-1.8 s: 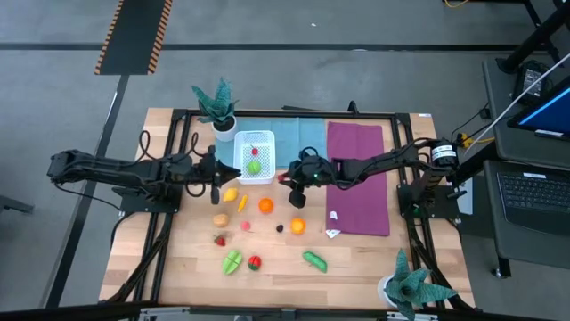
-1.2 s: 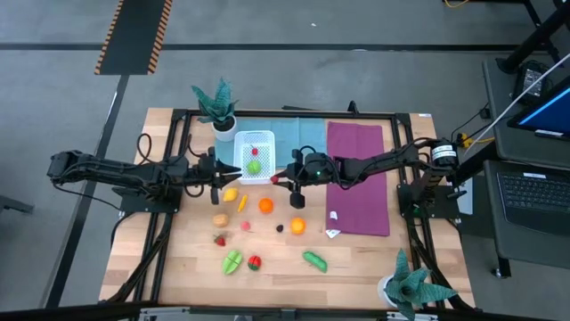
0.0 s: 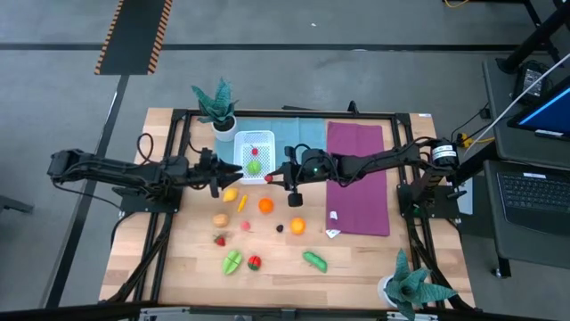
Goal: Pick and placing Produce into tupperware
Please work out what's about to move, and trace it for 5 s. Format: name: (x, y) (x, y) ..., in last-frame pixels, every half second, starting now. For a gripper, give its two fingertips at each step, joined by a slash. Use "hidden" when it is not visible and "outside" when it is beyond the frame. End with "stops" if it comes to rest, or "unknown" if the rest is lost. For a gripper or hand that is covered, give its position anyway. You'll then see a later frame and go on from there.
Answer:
robot's left gripper: (243, 168)/(244, 175) (254, 172)/(254, 178) (267, 178)/(267, 184) (267, 177)/(268, 183) (272, 178)/(273, 184) (273, 179)/(274, 184) (273, 179)/(274, 183) (273, 181)/(274, 184) (273, 180)/(274, 183) (273, 182)/(274, 185) (270, 176)/(270, 180)
robot's right gripper: (269, 182)/(268, 176) (268, 186)/(267, 181) (267, 184)/(266, 178) (267, 184)/(267, 178) (267, 184)/(266, 179) (268, 184)/(267, 178) (268, 184)/(267, 176) (267, 185)/(267, 176) (267, 185)/(267, 172) (267, 182)/(268, 166) (275, 180)/(276, 164)

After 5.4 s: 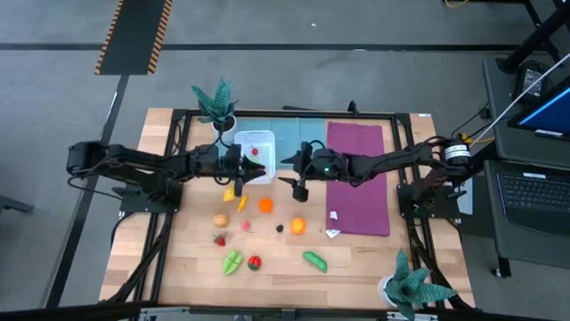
robot's left gripper: (265, 168)/(265, 172) (260, 157)/(261, 161) (257, 153)/(259, 157) (259, 151)/(261, 155) (256, 154)/(258, 158) (256, 159)/(258, 162) (256, 159)/(259, 165) (256, 152)/(260, 159) (249, 162)/(250, 168) (241, 182)/(242, 188) (239, 195)/(239, 200)
robot's right gripper: (279, 178)/(282, 162) (285, 168)/(291, 155) (286, 172)/(290, 159) (288, 174)/(292, 161) (289, 175)/(293, 162) (289, 175)/(293, 162) (289, 176)/(293, 162) (289, 176)/(293, 162) (295, 179)/(298, 165) (307, 213)/(307, 198) (312, 227)/(311, 211)

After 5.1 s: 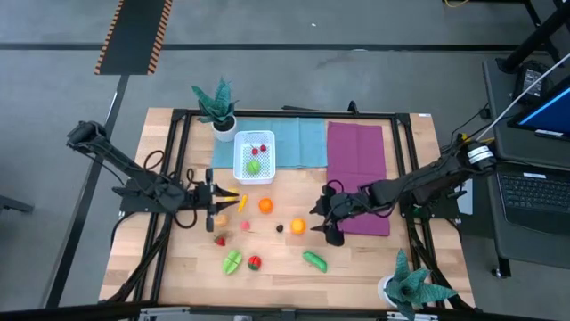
robot's left gripper: (239, 196)/(240, 201) (241, 200)/(241, 204) (239, 211)/(239, 212) (233, 220)/(233, 220) (233, 227)/(233, 230) (236, 219)/(236, 234) (237, 219)/(236, 236) (241, 217)/(241, 233) (243, 221)/(243, 236) (247, 218)/(247, 232) (247, 220)/(247, 230)
robot's right gripper: (311, 230)/(310, 215) (307, 232)/(306, 217) (304, 231)/(303, 215) (303, 226)/(302, 211) (302, 222)/(301, 207) stops

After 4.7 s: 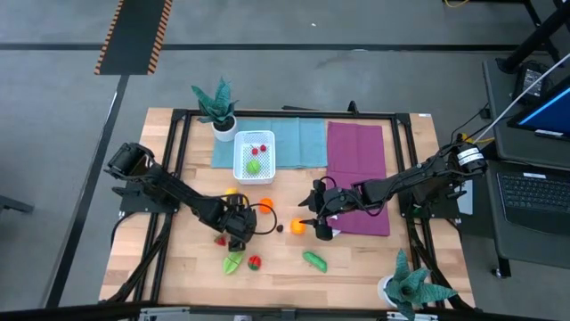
small pink fruit: hidden hidden hidden hidden hidden (235, 193) (239, 181) (243, 170) (246, 161) (249, 162) (254, 163)
robot's left gripper: (247, 218)/(247, 232) (247, 222)/(247, 228) (247, 222)/(248, 228) (243, 206)/(244, 213) (239, 202)/(239, 208) (239, 190)/(240, 196) (240, 173)/(242, 178) (246, 165)/(248, 170) (249, 158)/(251, 163) (250, 160)/(252, 165) (256, 162)/(257, 167)
robot's right gripper: (300, 222)/(299, 207) (300, 222)/(299, 207) (300, 222)/(299, 207) (300, 222)/(299, 207) (299, 222)/(298, 207) (295, 218)/(295, 202) (293, 193)/(299, 179) stops

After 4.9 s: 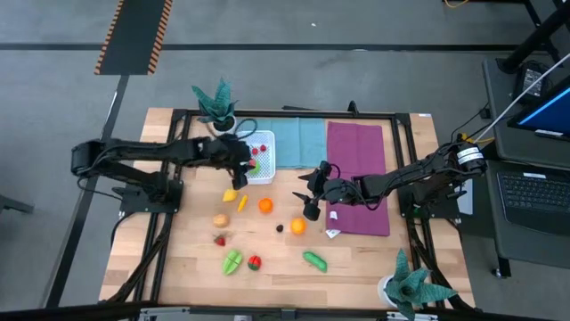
small pink fruit: (251, 163) (257, 163) (258, 165) (258, 166) (259, 168) (262, 173) (265, 177) stops
robot's left gripper: (254, 162)/(255, 167) (259, 161)/(260, 166) (259, 163)/(260, 170) (259, 164)/(260, 170) (260, 161)/(261, 169) (261, 164)/(262, 175) (245, 179)/(245, 191) (237, 188)/(236, 200) (235, 186)/(235, 197) (225, 176)/(229, 185) (226, 176)/(230, 186)
robot's right gripper: (293, 193)/(299, 178) (294, 193)/(299, 179) (294, 193)/(300, 179) (294, 193)/(300, 179) (294, 193)/(300, 179) (294, 193)/(300, 179) (294, 193)/(300, 179) (294, 193)/(299, 178) (293, 189)/(299, 175) (293, 179)/(300, 166) (293, 171)/(301, 158)

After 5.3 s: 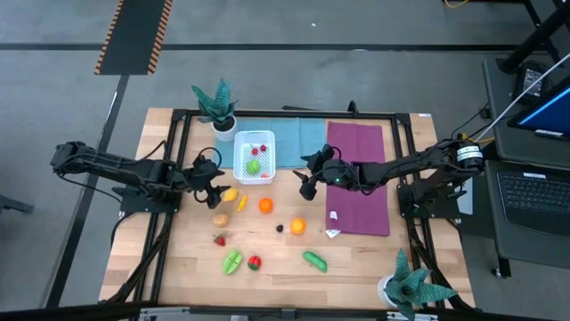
yellow lemon: (230, 194) (230, 194) (230, 194) hidden hidden hidden hidden hidden hidden hidden (232, 179)
robot's left gripper: (225, 174)/(231, 187) (228, 170)/(234, 185) (218, 178)/(227, 191) (219, 182)/(229, 195) (225, 186)/(235, 199) (225, 187)/(235, 200) (227, 188)/(236, 201) (228, 190)/(236, 202) (230, 192)/(236, 200) (231, 186)/(236, 195) (232, 173)/(237, 183)

